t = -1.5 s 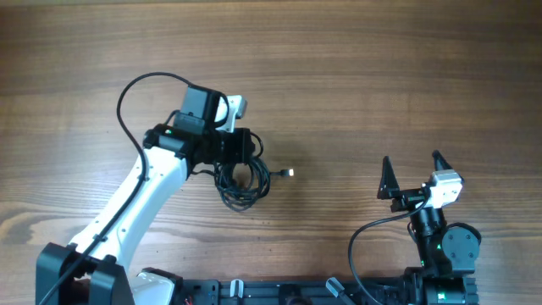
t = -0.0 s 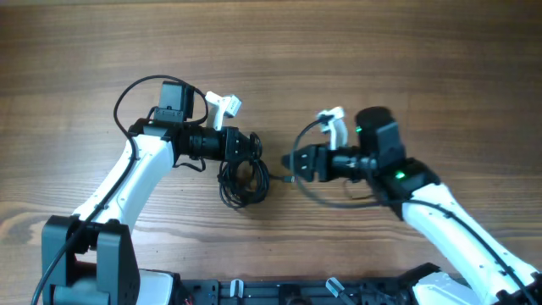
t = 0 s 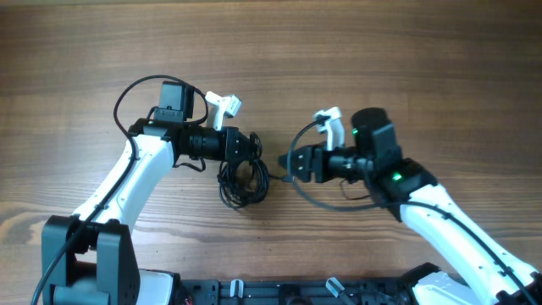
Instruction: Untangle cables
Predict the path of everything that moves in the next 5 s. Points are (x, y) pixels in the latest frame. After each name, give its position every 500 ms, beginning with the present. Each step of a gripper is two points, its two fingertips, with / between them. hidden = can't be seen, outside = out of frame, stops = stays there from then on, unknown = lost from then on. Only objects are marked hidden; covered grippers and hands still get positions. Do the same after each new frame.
tangled black cable bundle: (246, 175) (251, 179) (256, 182) (266, 176) (303, 176) (303, 187) (285, 196) (282, 197) stops
robot's left gripper: (255, 148)/(255, 148) (267, 153)/(267, 153) (255, 153)/(256, 153) (242, 154)/(243, 154) (201, 153)/(201, 153) (225, 150)/(237, 147) (240, 152)/(251, 152) stops
robot's right gripper: (280, 159)/(295, 156) (264, 150)/(282, 148) (289, 150)/(290, 150) (321, 153)/(322, 153) (379, 161)/(380, 161) (339, 154)/(339, 154) (306, 150)/(323, 155) (291, 171)/(305, 174) (277, 191)/(290, 192) (276, 180)/(283, 181) (276, 183)/(285, 185)

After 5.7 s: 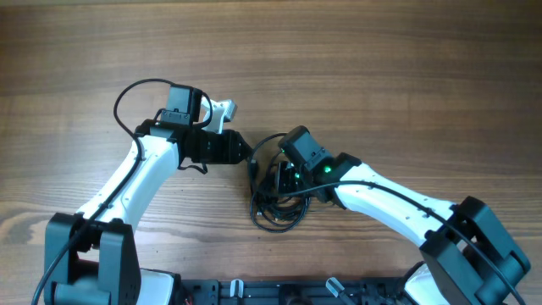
tangled black cable bundle: (279, 196) (274, 185) (267, 173) (264, 172) (263, 160) (262, 149) (260, 151) (257, 157) (255, 164) (254, 164) (254, 158)
robot's left gripper: (240, 152)/(251, 152) (240, 152)/(252, 152) (243, 162)/(259, 164) (252, 161)/(253, 161) (238, 155)/(238, 155) (230, 152)/(231, 151) (176, 163)/(177, 162) (199, 154)/(200, 154) (234, 157)/(235, 157) stops
robot's right gripper: (276, 182)/(284, 183) (276, 172)/(276, 172) (269, 157)/(269, 157) (263, 158)/(263, 158) (262, 144)/(262, 144) (293, 127)/(293, 127) (341, 110)/(341, 111) (318, 143)/(324, 147) (274, 146)/(283, 152) (272, 142)/(279, 148) (267, 132)/(268, 132)

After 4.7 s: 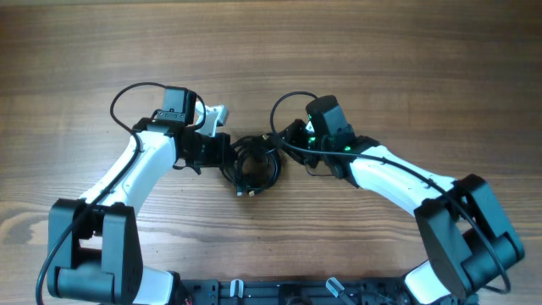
tangled black cable bundle: (253, 164) (255, 154) (246, 147) (248, 149) (252, 157) (257, 165) (265, 173) (269, 170) (271, 164) (245, 156) (223, 150)
robot's left gripper: (235, 157)/(235, 157) (234, 156)/(234, 156) (212, 155)/(213, 155) (214, 152)/(215, 152) (206, 154)/(206, 154) (223, 153)/(224, 153) (241, 160)/(242, 161) (243, 160)/(244, 160) (242, 154)/(243, 155) (215, 154)/(216, 153) (193, 156)/(193, 156)
robot's right gripper: (274, 138)/(281, 144) (271, 124)/(271, 124) (284, 125)/(284, 125) (302, 136)/(302, 137) (285, 156)/(288, 157) (279, 146)/(285, 149) (277, 139)/(288, 148) (275, 154)/(277, 156) (282, 125)/(282, 125) (271, 132)/(271, 133) (279, 150)/(280, 151)

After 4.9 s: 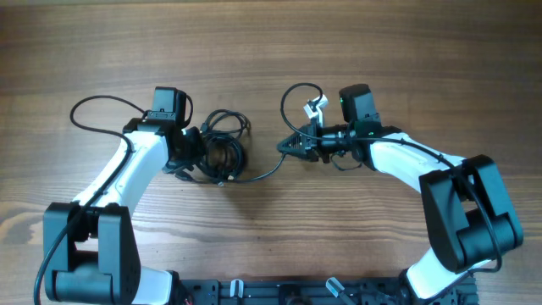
tangled black cable bundle: (224, 151) (222, 147) (239, 153) (239, 152) (239, 151) (240, 152) (244, 156) (252, 159) stops
robot's left gripper: (193, 157)/(194, 157) (197, 154)/(197, 154) (217, 152)/(217, 152) (230, 154)/(230, 154) (213, 154)/(213, 154) (207, 154)/(207, 154) (210, 153)/(211, 153) (234, 154)/(234, 154) stops
robot's right gripper: (279, 148)/(280, 148) (262, 158)/(273, 162) (268, 136)/(277, 143) (269, 136)/(275, 142) (278, 121)/(278, 121) (300, 132)/(300, 132) (302, 159)/(303, 159) (292, 156)/(306, 161) (275, 147)/(294, 141) (280, 163)/(302, 154) (265, 133)/(293, 115)

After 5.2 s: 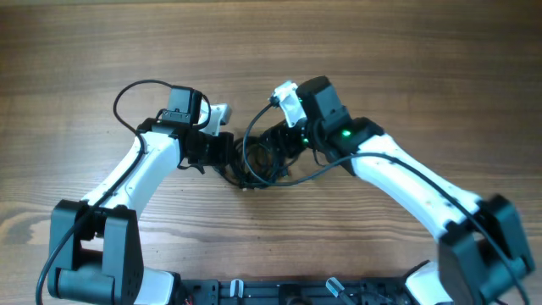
robot's left gripper: (236, 155)/(237, 155) (234, 156)/(249, 157) (236, 156)/(246, 157) (222, 155)/(241, 155) (207, 155)/(228, 152) (199, 156)/(224, 150) (198, 156)/(225, 150) (200, 157)/(231, 149) (216, 153)/(234, 148) (231, 157)/(250, 158) (227, 162)/(244, 160)
robot's right gripper: (262, 138)/(285, 122) (264, 142)/(276, 133) (263, 143)/(277, 135) (268, 155)/(286, 149) (243, 140)/(265, 151) (238, 173)/(253, 179) (244, 167)/(253, 171) (244, 163)/(244, 163) (234, 146)/(234, 146) (239, 142)/(239, 142) (248, 136)/(248, 136)

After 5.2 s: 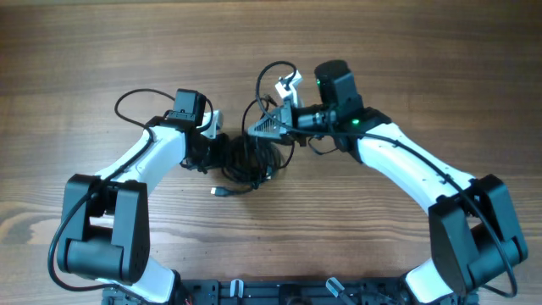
tangled black cable bundle: (252, 157) (247, 154) (246, 155) (246, 158) (240, 164) (234, 170) (233, 170) (232, 170) (232, 169) (235, 164) (233, 164)
robot's left gripper: (222, 162)/(235, 160) (213, 162)/(219, 161) (203, 164)/(209, 163) (202, 164)/(209, 162) (187, 166)/(202, 159) (192, 164)/(210, 156) (191, 165)/(209, 156) (190, 165)/(210, 155) (191, 165)/(210, 155) (196, 161)/(203, 158) (196, 161)/(205, 157)
robot's right gripper: (251, 131)/(251, 131) (322, 100)/(322, 100) (411, 134)/(411, 134) (434, 149)/(435, 149) (424, 152)/(447, 169) (376, 127)/(397, 138) (253, 144)/(268, 133) (226, 165)/(238, 154) (231, 160)/(232, 159) (236, 137)/(236, 137) (242, 132)/(251, 130)

